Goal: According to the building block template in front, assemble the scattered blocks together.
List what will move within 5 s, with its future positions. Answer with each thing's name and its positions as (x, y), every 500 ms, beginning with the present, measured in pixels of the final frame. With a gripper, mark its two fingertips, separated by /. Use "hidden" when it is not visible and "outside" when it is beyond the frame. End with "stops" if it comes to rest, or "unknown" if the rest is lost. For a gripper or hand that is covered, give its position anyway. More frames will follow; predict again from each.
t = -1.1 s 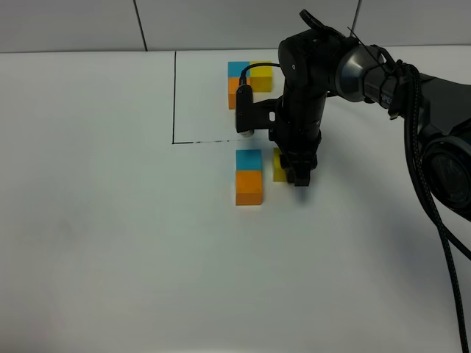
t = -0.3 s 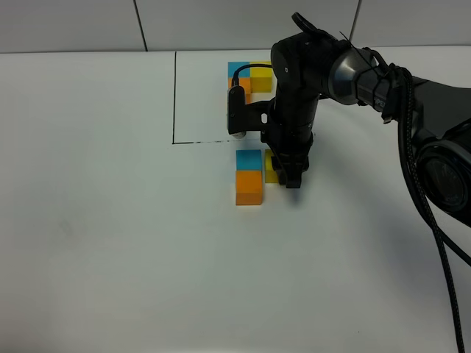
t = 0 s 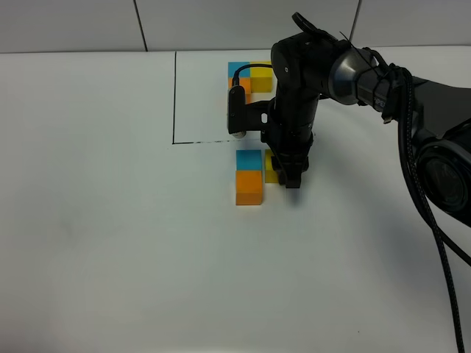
black robot gripper: (291, 185)/(288, 162) (289, 186)/(286, 163) (288, 186)/(286, 163) (293, 188)/(291, 161) (311, 172)/(309, 140) (375, 123)/(367, 90) (444, 156)/(422, 138) outside outside outside outside

